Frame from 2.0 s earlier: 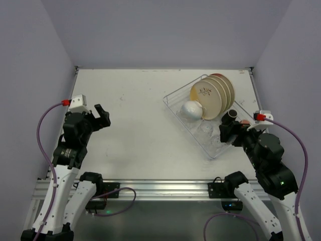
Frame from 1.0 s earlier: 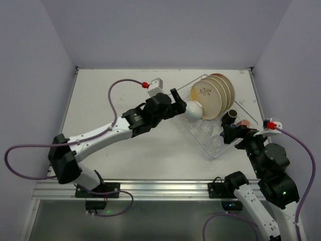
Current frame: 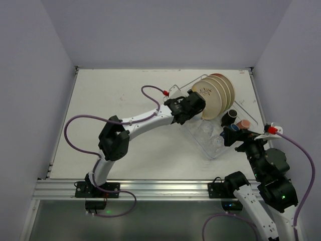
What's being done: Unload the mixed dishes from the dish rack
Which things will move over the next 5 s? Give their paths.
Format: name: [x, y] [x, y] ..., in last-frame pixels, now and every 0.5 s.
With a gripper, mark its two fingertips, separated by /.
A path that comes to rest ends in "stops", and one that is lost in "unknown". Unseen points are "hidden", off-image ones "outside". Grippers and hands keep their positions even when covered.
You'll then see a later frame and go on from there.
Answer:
robot's left gripper: [186, 116]/[199, 105] [183, 114]/[196, 102] [183, 113]/[196, 101] [186, 112]/[198, 101] [188, 111]/[200, 101] [190, 110]/[200, 102] [191, 109]/[199, 102] [192, 108]/[199, 101] [193, 108]/[198, 103] stops
robot's right gripper: [226, 127]/[244, 129] [226, 127]/[244, 129] [225, 126]/[244, 128] [224, 127]/[242, 128] [222, 127]/[241, 128] [222, 127]/[241, 128] [221, 128]/[239, 128] stops

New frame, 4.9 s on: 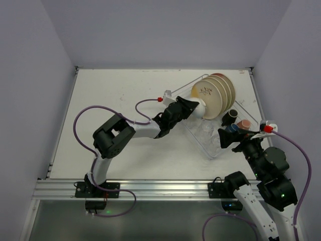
white bowl: [196, 108] [197, 107] [196, 107] [196, 107] [197, 107] [197, 107] [193, 105] [189, 102] [180, 94] [143, 83] [114, 90]
robot's left gripper: [195, 107]/[198, 103] [195, 106]/[198, 102] [195, 106]/[198, 102] [195, 106]/[197, 103] [196, 105]/[199, 103] [197, 105]/[199, 103] [198, 102]/[200, 101] [193, 95]/[193, 95] [188, 91]/[188, 91] [142, 70]/[142, 70] [110, 82]/[110, 82]
robot's right gripper: [220, 128]/[238, 128] [219, 128]/[238, 128] [218, 129]/[236, 128] [218, 129]/[236, 128] [218, 129]/[236, 128] [218, 129]/[236, 128] [218, 129]/[236, 128] [218, 129]/[235, 129] [218, 129]/[236, 129] [216, 130]/[234, 129] [213, 132]/[231, 129]

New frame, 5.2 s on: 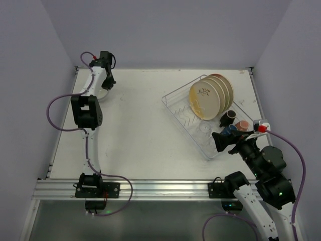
robot's left gripper: [109, 90]/[109, 89] [112, 94]/[114, 94] [109, 87]/[125, 85] [118, 92]/[136, 90] [102, 124]/[121, 123] [105, 122]/[123, 121] stops
robot's right gripper: [213, 132]/[230, 129] [212, 131]/[229, 129] [209, 130]/[227, 128] [209, 124]/[228, 124] [208, 101]/[228, 98] [210, 92]/[220, 89] [208, 97]/[217, 93] [208, 98]/[215, 95] [206, 99]/[209, 97] [206, 99]/[208, 98] [210, 94]/[212, 93]

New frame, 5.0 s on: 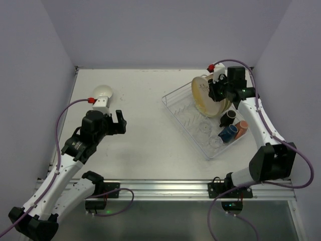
cream and yellow plate: [206, 97] [205, 92] [188, 104] [180, 115] [177, 117] [160, 115] [128, 109] [136, 111] [138, 108] [138, 110] [138, 111]
robot's left gripper: [107, 122]/[126, 122] [105, 121]/[123, 121] [143, 110]/[152, 114] [160, 117]/[164, 120] [163, 119]/[163, 119] [147, 119]/[148, 118] [122, 116]/[123, 115] [128, 117]/[129, 115] [129, 115]/[131, 111] [125, 118]/[133, 109] [120, 119]/[130, 108]
robot's right gripper: [210, 94]/[212, 93] [213, 89]/[216, 88] [194, 105]/[195, 105] [189, 112]/[190, 112] [187, 112]/[187, 112] [186, 107]/[191, 109] [200, 109]/[210, 110] [204, 121]/[217, 119] [205, 123]/[218, 120] [204, 123]/[217, 121] [204, 118]/[219, 118]

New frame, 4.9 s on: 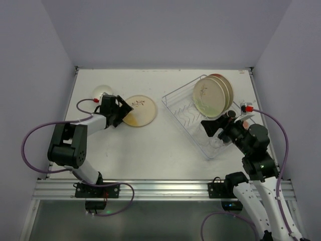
cream and green plate: [209, 97] [209, 97] [209, 97] [209, 97] [209, 98] [208, 99] [209, 98] [213, 93] [213, 93] [196, 105] [186, 111]
robot's left gripper: [122, 120]/[132, 109] [109, 102]/[123, 94] [100, 117]/[118, 116] [101, 120]/[119, 119] [101, 120]/[119, 119] [101, 121]/[119, 119] [101, 121]/[119, 119] [100, 121]/[118, 119] [118, 115]/[132, 116] [163, 115]/[169, 116] [171, 109]/[172, 109]
robot's right gripper: [203, 121]/[217, 120] [211, 104]/[230, 105] [215, 90]/[231, 87] [214, 90]/[224, 87] [213, 91]/[220, 88] [211, 93]/[213, 92] [211, 93]/[213, 92] [220, 86]/[222, 85] [222, 93]/[224, 94] [207, 105]/[208, 105] [199, 108]/[200, 108]

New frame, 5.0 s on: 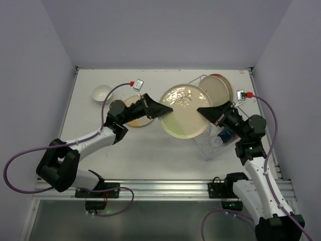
cream and green plate: [185, 111] [169, 109] [133, 101] [134, 109] [136, 106] [138, 108] stops
robot's left gripper: [172, 109]/[172, 109] [164, 114]/[164, 114] [123, 105]/[124, 103] [124, 111]/[125, 109] [125, 113]/[131, 104] [125, 114]/[136, 103] [123, 117]/[136, 108] [121, 118]/[135, 110] [115, 109]/[130, 100] [95, 115]/[114, 112] [99, 122]/[117, 119]
robot's right gripper: [199, 108]/[199, 108] [196, 102]/[200, 105] [206, 106]/[216, 107] [209, 119]/[221, 114] [208, 122]/[221, 116] [208, 122]/[221, 116] [207, 122]/[220, 117] [206, 119]/[220, 116] [213, 110]/[230, 113] [215, 98]/[234, 100] [218, 87]/[232, 85]

